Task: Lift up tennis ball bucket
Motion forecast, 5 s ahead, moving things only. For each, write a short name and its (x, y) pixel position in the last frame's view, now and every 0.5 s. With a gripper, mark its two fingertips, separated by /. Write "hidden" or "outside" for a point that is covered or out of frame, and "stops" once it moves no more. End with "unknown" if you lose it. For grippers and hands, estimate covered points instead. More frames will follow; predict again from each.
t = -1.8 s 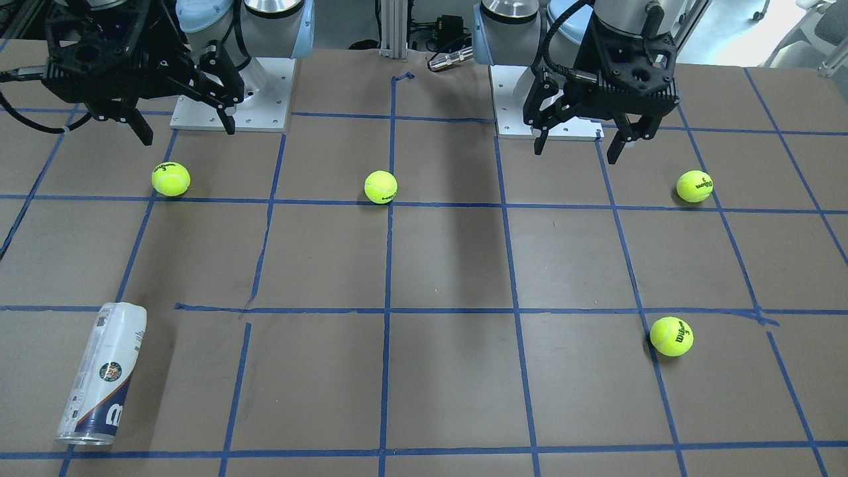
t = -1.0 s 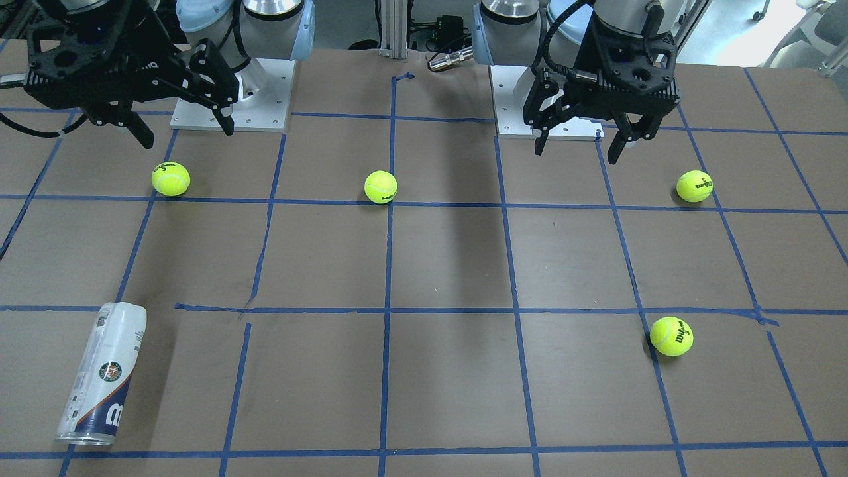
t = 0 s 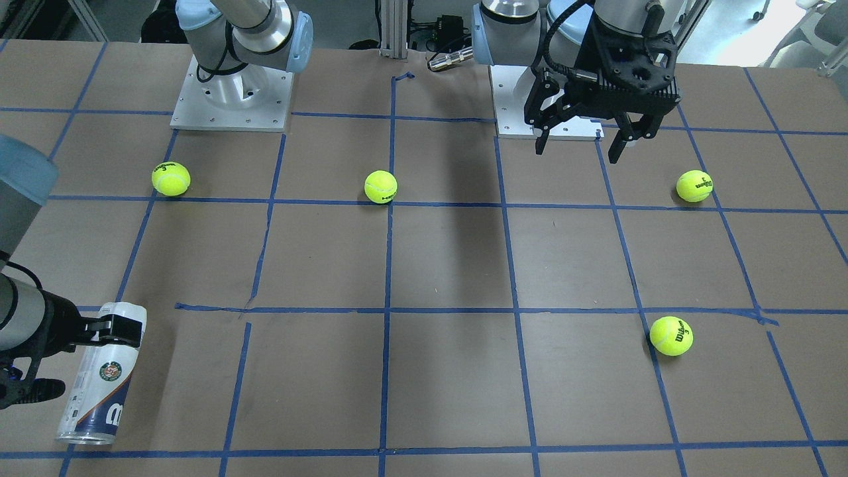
white and blue tennis ball can: (103, 372) (106, 372) (109, 372) (134, 363) (182, 345) (234, 328) (300, 310) (365, 292) (416, 280) (422, 287) (427, 295)
robot's left gripper: (607, 162)/(541, 153) (607, 163)/(540, 155) (605, 164)/(539, 155) (602, 164)/(537, 157) (610, 173)/(547, 175) (610, 175)/(549, 181) (613, 177)/(552, 183) (618, 178)/(555, 184) (624, 178)/(561, 184) stops
robot's right gripper: (138, 339)/(78, 344) (137, 358)/(81, 361) (142, 366)/(89, 369) (143, 371)/(96, 374) (159, 361)/(123, 365) (274, 310)/(253, 319) (376, 267)/(363, 282) (409, 271)/(407, 288) (422, 280)/(421, 295) (446, 289)/(445, 304) (436, 296)/(435, 311)

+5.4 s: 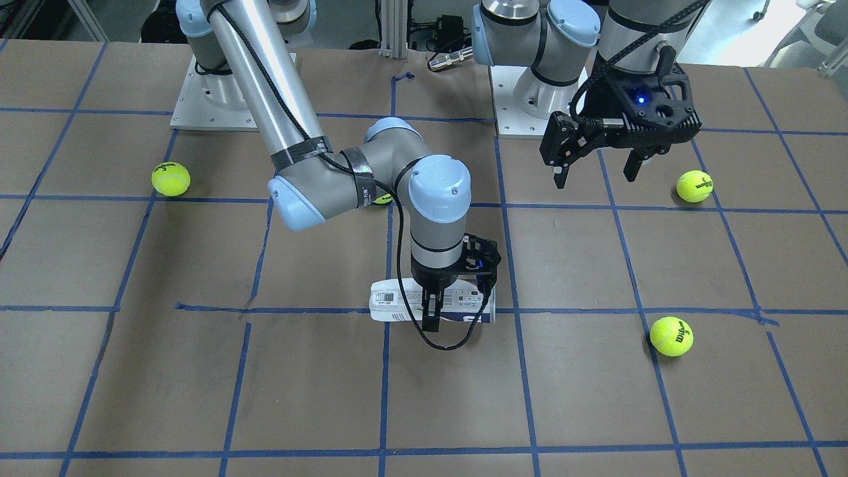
robot's left gripper: (624, 180)/(561, 186) (624, 180)/(560, 186) (624, 180)/(560, 186) (610, 189)/(548, 194) (571, 249)/(514, 248) (548, 303)/(498, 302) (536, 322)/(495, 321) (518, 318)/(483, 318) (511, 329)/(477, 316) (500, 327)/(468, 314) (500, 316)/(472, 307)
robot's right gripper: (434, 299)/(432, 318) (435, 286)/(431, 328) (420, 283)/(411, 328) (351, 246)/(325, 295) (261, 151)/(216, 196) (209, 83)/(141, 107) (162, 61)/(76, 64) (184, 107)/(103, 110) (195, 167)/(112, 169) (196, 184)/(118, 179) (215, 182)/(138, 180)

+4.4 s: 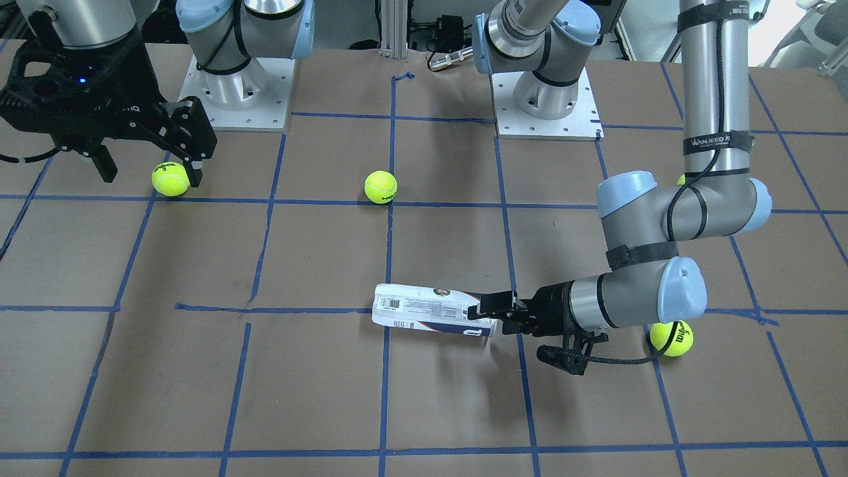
white and blue tennis ball can: (433, 310) (433, 310) (433, 310) (434, 310) (435, 310) (431, 306) (426, 303) (437, 312) (458, 329) (475, 343) (473, 346)
robot's left gripper: (500, 328)/(468, 315) (501, 317)/(471, 307) (495, 314)/(471, 307) (487, 312)/(470, 308) (485, 313)/(474, 310) (485, 312)/(476, 310) (474, 305)/(474, 305) (462, 289)/(462, 289) (464, 297)/(464, 297) (472, 321)/(472, 321) (468, 336)/(468, 336)
robot's right gripper: (196, 183)/(118, 179) (213, 183)/(136, 180) (222, 181)/(147, 179) (225, 179)/(151, 177) (226, 179)/(152, 177) (226, 180)/(153, 178) (227, 180)/(154, 178) (227, 179)/(154, 177) (228, 178)/(155, 176) (242, 179)/(172, 180) (243, 180)/(174, 181)

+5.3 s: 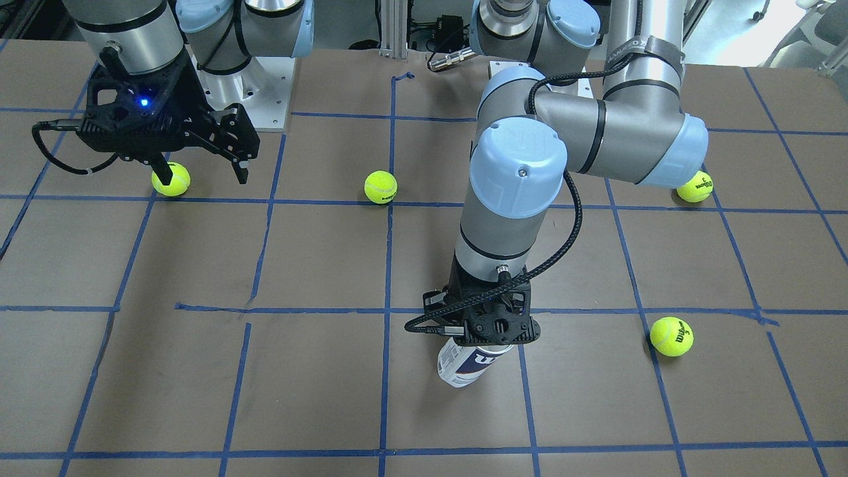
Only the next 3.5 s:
robot's left gripper: (462, 338)/(462, 338) (474, 329)/(435, 331) (482, 314)/(421, 317) (497, 248)/(430, 250) (526, 173)/(462, 169) (602, 164)/(535, 158) (615, 153)/(547, 147) (617, 150)/(549, 144)

